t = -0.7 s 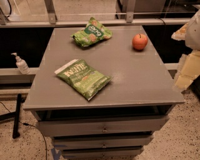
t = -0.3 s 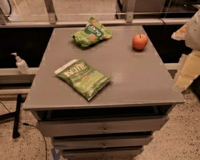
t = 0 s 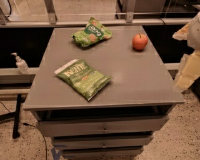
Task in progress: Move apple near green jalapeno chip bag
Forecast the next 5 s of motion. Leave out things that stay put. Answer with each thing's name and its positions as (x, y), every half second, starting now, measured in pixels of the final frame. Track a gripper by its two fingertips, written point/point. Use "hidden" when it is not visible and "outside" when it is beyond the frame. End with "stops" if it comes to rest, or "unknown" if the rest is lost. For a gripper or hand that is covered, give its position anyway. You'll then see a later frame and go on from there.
red apple: (140, 42) (140, 42) (140, 42) (140, 42) (140, 42) (140, 42) (140, 42) (140, 42) (140, 41) (139, 40) (136, 39)
robot gripper: (177, 90)/(173, 37) (168, 83)/(176, 37) (160, 71)/(176, 31) (154, 60)/(173, 28) (148, 54)/(168, 29) (142, 50)/(162, 31) (137, 49)/(157, 33) (134, 48)/(149, 35) (132, 46)/(143, 35) (132, 44)/(140, 35) (129, 43)/(137, 34)

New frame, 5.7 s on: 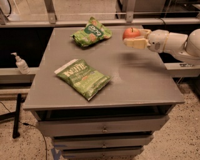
red apple: (132, 36) (125, 39) (118, 42) (112, 50) (106, 58) (101, 64) (102, 66) (104, 66) (104, 66) (105, 64) (106, 64)
green Kettle jalapeno chip bag: (83, 78) (83, 78) (83, 78) (83, 78) (83, 78) (83, 78) (83, 78) (84, 79) (84, 79) (85, 79) (87, 79)
robot gripper: (124, 42)/(132, 31) (118, 46)/(125, 33) (112, 49)/(118, 35) (106, 59)/(111, 42) (101, 68)/(103, 49) (97, 75)/(98, 55) (99, 76)/(99, 57) (101, 75)/(101, 57) (102, 75)/(101, 57) (106, 77)/(102, 54) (117, 81)/(106, 49)

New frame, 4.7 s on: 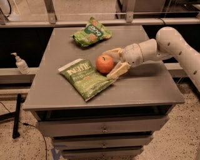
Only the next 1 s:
robot gripper: (107, 77)/(103, 54) (119, 80)/(107, 49) (127, 78)/(112, 48)

